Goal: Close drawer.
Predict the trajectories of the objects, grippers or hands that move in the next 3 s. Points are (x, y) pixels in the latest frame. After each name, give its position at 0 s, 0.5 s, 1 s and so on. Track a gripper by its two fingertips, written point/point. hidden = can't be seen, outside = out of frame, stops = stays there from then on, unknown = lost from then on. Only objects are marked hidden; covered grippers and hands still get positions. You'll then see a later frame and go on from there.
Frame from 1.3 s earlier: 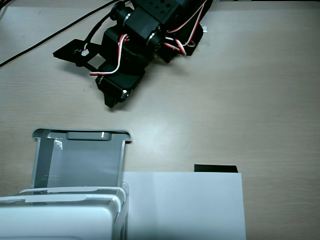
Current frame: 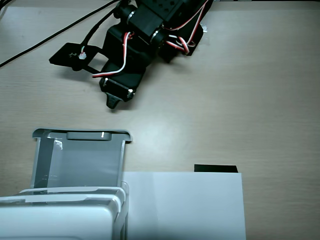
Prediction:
gray plastic drawer: (79, 170) (79, 170) (79, 172) (78, 182) (75, 202) (73, 221) (73, 221)
gripper: (112, 106)/(112, 106) (109, 107)/(109, 107) (106, 115)/(106, 115) (99, 140)/(99, 140) (105, 170)/(105, 170) (107, 180)/(107, 180) (110, 148)/(110, 148)

